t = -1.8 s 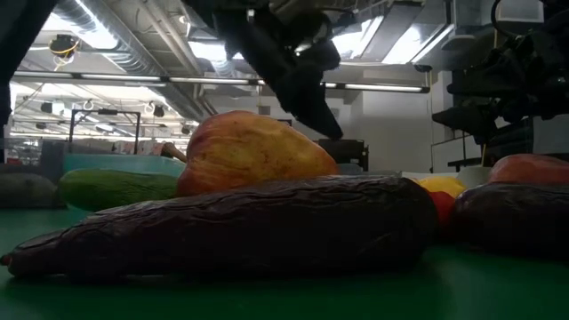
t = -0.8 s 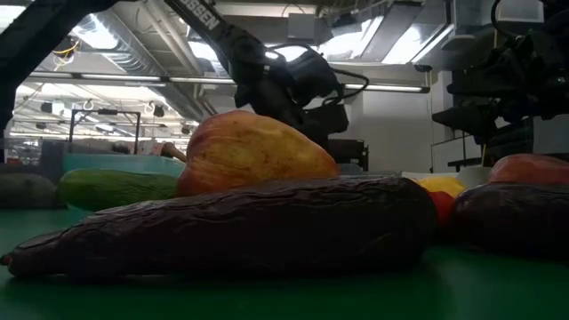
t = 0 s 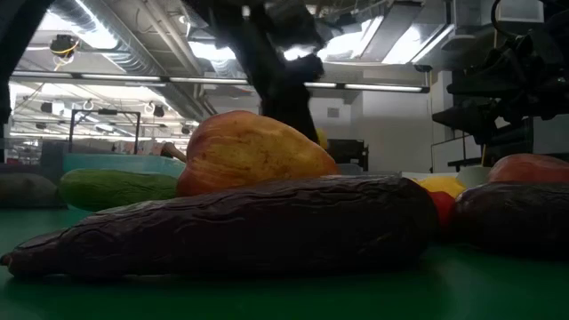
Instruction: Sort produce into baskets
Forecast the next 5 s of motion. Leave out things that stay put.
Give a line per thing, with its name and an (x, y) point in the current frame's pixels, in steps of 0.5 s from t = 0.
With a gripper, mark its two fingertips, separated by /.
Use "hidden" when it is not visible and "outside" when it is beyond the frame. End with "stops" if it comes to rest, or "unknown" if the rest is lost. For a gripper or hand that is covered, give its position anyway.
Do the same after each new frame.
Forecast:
slender yellow vegetable: (313, 142) (219, 110) (162, 142) (132, 151) hidden hidden hidden hidden hidden hidden hidden
robot's left gripper: (304, 144)/(311, 141) (218, 114)/(229, 115) (155, 145)/(169, 150) (124, 153)/(139, 161) (129, 156)/(143, 163) (132, 159)/(146, 166) (129, 159)/(152, 169) (188, 133)/(209, 131) (237, 89)/(247, 60) (222, 150)/(234, 130) (192, 216)/(197, 221)

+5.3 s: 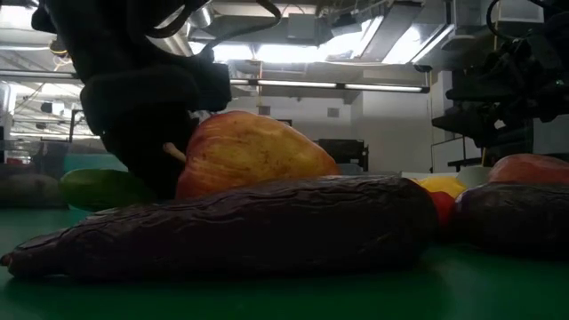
green cucumber: (133, 193) (151, 175) (184, 100) (137, 111) (135, 146) (138, 165) (135, 183) (133, 194) stops
robot's left gripper: (188, 222)/(195, 225) (199, 215)/(207, 212) (178, 118)/(197, 118) (136, 125)/(156, 131) (134, 161)/(153, 168) (142, 170)/(160, 175) (143, 169)/(170, 177) (219, 119)/(243, 112) (230, 103)/(252, 96) (325, 114)/(339, 111) (359, 164)/(364, 160)
robot's right gripper: (451, 105)/(437, 131) (451, 105)/(437, 131) (451, 105)/(437, 131) (451, 105)/(437, 131) (451, 105)/(437, 131) (451, 105)/(437, 131) (451, 105)/(437, 131) (449, 106)/(437, 132) (447, 73)/(432, 102) (461, 101)/(443, 127) (461, 104)/(443, 128)

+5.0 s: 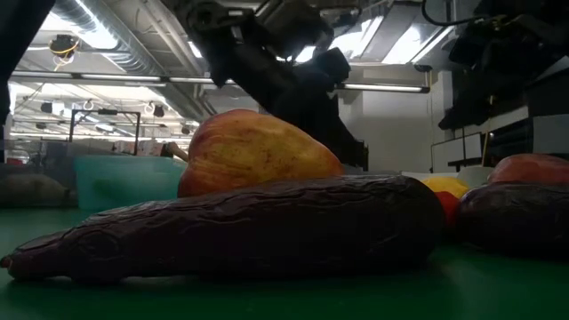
rounded yellow fruit: hidden hidden hidden hidden (373, 156) (355, 96) (346, 100) (346, 85) (338, 95) (336, 119) (338, 120)
robot's left gripper: (359, 164)/(364, 160) (359, 189)/(362, 186) (358, 196)/(362, 192) (353, 214)/(358, 212) (366, 166)/(374, 159) (350, 110)/(361, 104) (343, 112)/(354, 105) (346, 87)/(357, 80) (335, 112)/(345, 107) (334, 129)/(345, 125) (335, 132)/(346, 128)
robot's right gripper: (461, 104)/(443, 128) (460, 103)/(443, 128) (460, 103)/(443, 128) (460, 103)/(443, 127) (453, 111)/(441, 132) (445, 118)/(440, 136) (445, 118)/(441, 137) (443, 119)/(441, 137) (442, 119)/(440, 137) stops

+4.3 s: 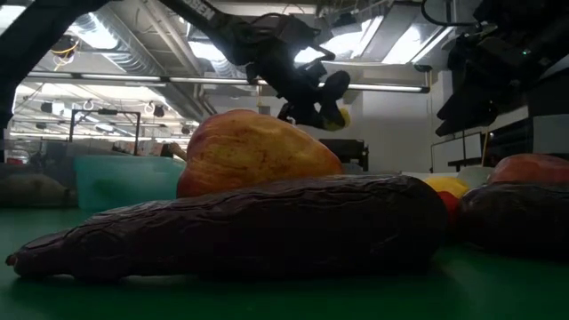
rounded yellow fruit: (335, 119) (337, 120) (339, 120) (343, 120) (348, 130) (349, 147) hidden hidden hidden hidden hidden
robot's left gripper: (333, 129)/(344, 125) (335, 132)/(346, 128) (337, 131)/(349, 126) (341, 125)/(352, 121) (347, 143)/(358, 140) (342, 163)/(353, 160) (353, 160)/(369, 159) (361, 122)/(365, 117) (413, 103)/(396, 97) (456, 128)/(436, 129) (458, 178)/(435, 181)

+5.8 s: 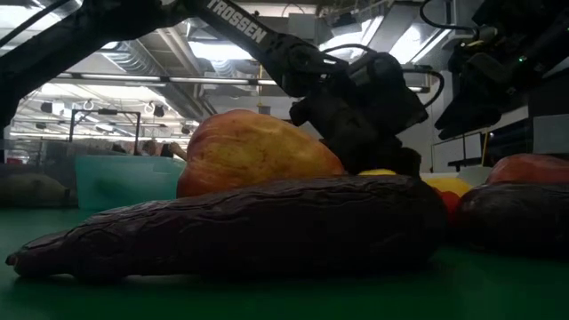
yellow lemon: (444, 196) (437, 184) (430, 171) (390, 147) (350, 148) (340, 155) (342, 163) hidden hidden hidden hidden
robot's left gripper: (439, 213)/(423, 216) (441, 207)/(432, 206) (426, 189)/(424, 183) (375, 144)/(381, 140) (335, 151)/(349, 151) (332, 157)/(346, 156) (332, 165)/(347, 166) (339, 147)/(357, 148) (348, 97)/(344, 84) (405, 70)/(388, 53) (413, 134)/(394, 110)
robot's right gripper: (438, 130)/(442, 141) (438, 130)/(442, 141) (438, 130)/(443, 141) (439, 132)/(444, 142) (439, 132)/(444, 142) (439, 132)/(444, 142) (439, 132)/(444, 142) (439, 132)/(444, 142) (439, 132)/(444, 142) (439, 132)/(444, 142) (440, 146)/(445, 155)

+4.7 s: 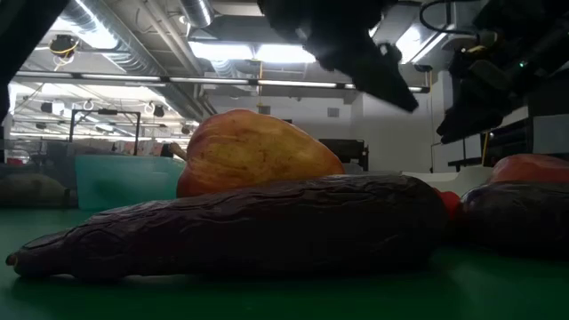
lumpy yellow fruit: hidden hidden hidden (380, 191) (366, 163) (351, 135) hidden hidden hidden hidden hidden
robot's left gripper: (411, 110)/(391, 91) (402, 154)/(381, 132) (382, 225)/(357, 216) (382, 224)/(362, 217) (376, 185)/(370, 177) (348, 141)/(357, 139) (331, 134)/(342, 133) (335, 132)/(345, 131) (333, 150)/(349, 149) (305, 112)/(310, 98) (314, 35)/(301, 8)

